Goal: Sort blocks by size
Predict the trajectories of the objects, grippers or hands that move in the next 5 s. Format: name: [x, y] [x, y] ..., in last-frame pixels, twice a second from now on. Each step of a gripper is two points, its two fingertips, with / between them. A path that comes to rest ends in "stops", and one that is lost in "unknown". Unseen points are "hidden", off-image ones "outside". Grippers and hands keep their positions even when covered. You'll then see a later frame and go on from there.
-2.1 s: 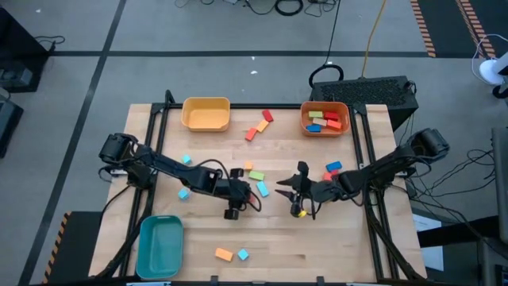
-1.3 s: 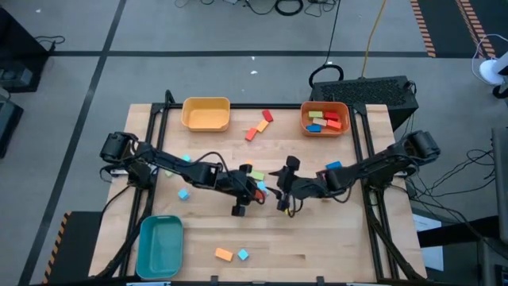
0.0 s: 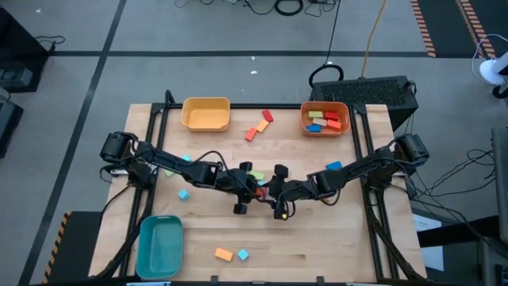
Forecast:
long red block: [259, 192] [260, 192] [270, 180] [296, 144] [313, 124] [316, 123] stops
robot's left gripper: [262, 188]/[261, 195] [261, 189]/[260, 197] [256, 181]/[254, 194] [243, 181]/[243, 194] [241, 184]/[240, 198] [240, 188]/[239, 202] [239, 191]/[238, 205] [227, 208]/[223, 222] [222, 221]/[216, 235] [220, 237]/[213, 251] [222, 245]/[215, 259]
robot's right gripper: [260, 201]/[261, 189] [261, 196]/[261, 190] [272, 183]/[273, 177] [298, 148]/[302, 143] [317, 127]/[321, 123] [317, 126]/[322, 124] [316, 128]/[324, 124] [308, 126]/[315, 122] [301, 136]/[306, 133] [292, 153]/[296, 150] [268, 175]/[272, 171]

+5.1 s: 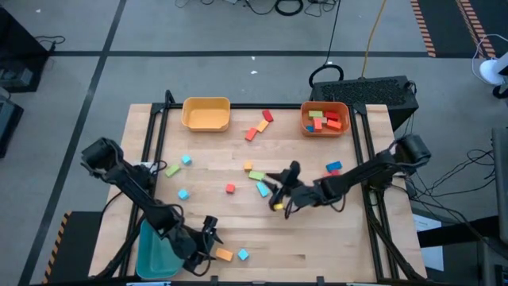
long orange block: [224, 254] [224, 254] [228, 250] [231, 246] [239, 232] [245, 227] [250, 220] [252, 218] [252, 217] hidden hidden
robot's left gripper: [223, 246]/[216, 260] [225, 247]/[218, 261] [226, 243]/[220, 257] [228, 241]/[226, 248] [236, 227]/[234, 234] [244, 222]/[242, 230] [248, 215]/[247, 222] [250, 214]/[249, 221] [250, 213]/[249, 221] [245, 198]/[245, 207] [252, 171]/[251, 182]
robot's right gripper: [262, 180]/[266, 175] [248, 199]/[251, 193] [248, 212]/[250, 205] [248, 214]/[250, 208] [252, 216]/[254, 208] [252, 219]/[255, 202] [253, 225]/[255, 208] [251, 223]/[254, 208] [252, 220]/[253, 214] [269, 186]/[273, 181] [300, 137]/[304, 133]

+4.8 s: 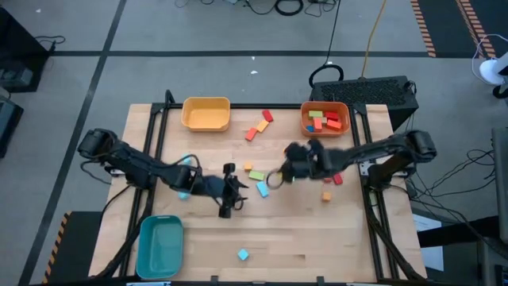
robot's left gripper: [249, 187]/[248, 197] [251, 154]/[252, 167] [249, 146]/[250, 158] [245, 140]/[247, 152] [249, 131]/[251, 143] [249, 130]/[252, 142] [249, 130]/[253, 141] [251, 133]/[253, 146] [249, 135]/[252, 148] [252, 146]/[253, 158] [255, 149]/[257, 162]
robot's right gripper: [288, 155]/[293, 151] [315, 125]/[320, 122] [327, 118]/[332, 116] [325, 119]/[332, 116] [322, 128]/[329, 124] [312, 147]/[316, 141] [306, 159]/[309, 153] [311, 172]/[313, 165] [319, 185]/[323, 178] [328, 200]/[330, 192] [325, 201]/[327, 193]

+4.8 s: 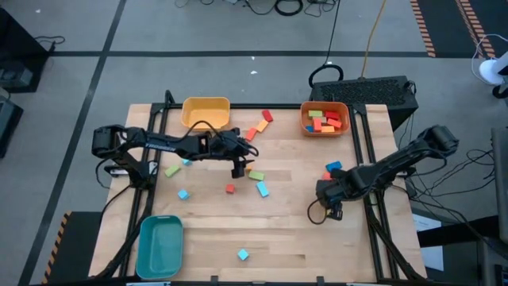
small orange cube: hidden hidden hidden [287, 186] [283, 182] [277, 179] [273, 180] [273, 178] hidden hidden [215, 105]
robot's left gripper: [253, 148]/[254, 160] [256, 152]/[257, 165] [261, 157]/[262, 170] [271, 170]/[268, 183] [273, 177]/[268, 188] [277, 177]/[271, 186] [277, 177]/[271, 186] [277, 177]/[273, 182] [265, 148]/[263, 154] [233, 111]/[234, 118] [215, 104]/[217, 109]
robot's right gripper: [327, 203]/[328, 195] [325, 201]/[327, 192] [323, 201]/[324, 194] [295, 190]/[297, 185] [279, 185]/[279, 180] [275, 182]/[275, 177] [272, 184]/[272, 179] [272, 184]/[272, 178] [292, 162]/[296, 153] [321, 165]/[327, 157] [325, 168]/[332, 161]

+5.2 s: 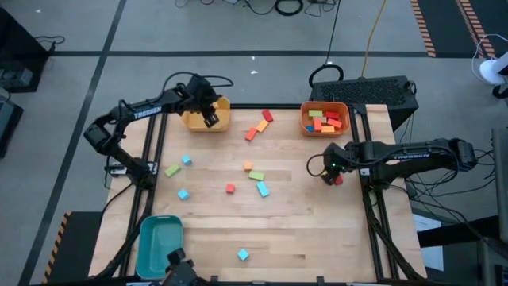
small orange cube: [215, 105] hidden [221, 124] hidden hidden hidden hidden [221, 124] stops
small red cube: hidden [327, 176] hidden hidden hidden hidden [287, 147] [284, 145] stops
robot's left gripper: [211, 104]/[214, 109] [209, 103]/[215, 112] [211, 105]/[217, 115] [217, 111]/[222, 121] [228, 119]/[232, 130] [255, 130]/[256, 144] [267, 134]/[268, 150] [277, 142]/[276, 158] [282, 139]/[282, 155] [282, 143]/[282, 156] [283, 144]/[282, 155]
robot's right gripper: [326, 169]/[333, 162] [332, 172]/[339, 166] [326, 178]/[334, 173] [321, 180]/[329, 176] [317, 179]/[321, 176] [293, 156]/[297, 153] [284, 150]/[286, 146] [281, 146]/[283, 142] stops

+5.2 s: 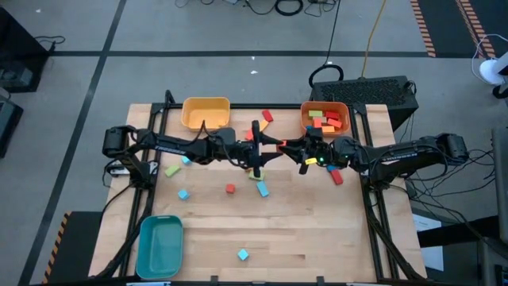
small red cube: [283, 144] [270, 136] [257, 129] hidden [209, 109] [203, 113] [195, 121] hidden hidden [193, 122] [193, 122]
robot's left gripper: [283, 143]/[283, 154] [279, 138]/[279, 145] [258, 124]/[259, 131] [231, 108]/[233, 115] [211, 106]/[215, 112] [203, 107]/[210, 116] [208, 106]/[216, 118] [223, 119]/[227, 133] [229, 135]/[231, 149] [231, 149]/[230, 164] [235, 161]/[230, 174]
robot's right gripper: [280, 146]/[281, 142] [280, 145]/[283, 137] [284, 141]/[290, 133] [276, 154]/[281, 145] [257, 162]/[260, 152] [247, 167]/[250, 157] [245, 167]/[247, 157] [243, 173]/[244, 163] [242, 174]/[244, 164] [243, 172]/[244, 167] [236, 169]/[236, 165]

